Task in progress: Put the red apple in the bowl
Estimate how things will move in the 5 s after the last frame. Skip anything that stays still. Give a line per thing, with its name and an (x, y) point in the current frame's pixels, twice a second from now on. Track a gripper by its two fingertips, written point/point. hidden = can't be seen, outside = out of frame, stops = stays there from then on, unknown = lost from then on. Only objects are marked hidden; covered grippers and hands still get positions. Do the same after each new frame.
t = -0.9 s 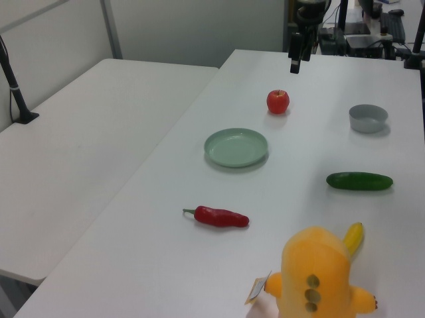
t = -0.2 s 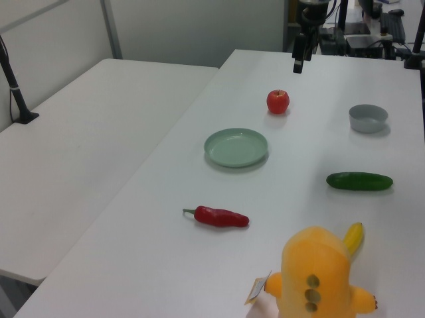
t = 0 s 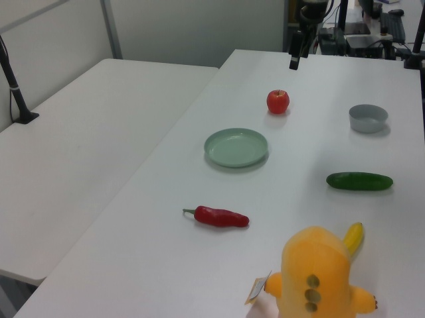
red apple: (278, 102) (278, 102) (278, 102) (278, 102) (278, 102) (278, 101) (281, 94) (305, 79) (347, 93) (364, 96) (370, 111)
gripper: (303, 58)/(293, 69) (301, 54)/(288, 65) (302, 65)/(288, 76) (295, 84)/(282, 95) (292, 89)/(278, 100) (288, 93)/(274, 103) (284, 90)/(273, 98) (310, 72)/(300, 81) (353, 87)/(347, 97) (369, 89)/(366, 98) (371, 87)/(367, 99)

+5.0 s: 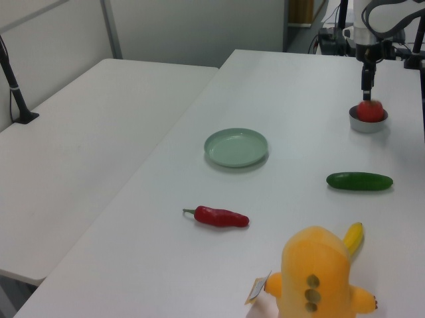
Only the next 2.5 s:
gripper: (371, 87)/(367, 99) (369, 84)/(366, 97) (345, 52)/(337, 64) (328, 48)/(316, 60) (321, 64)/(308, 76) (320, 67)/(307, 79)

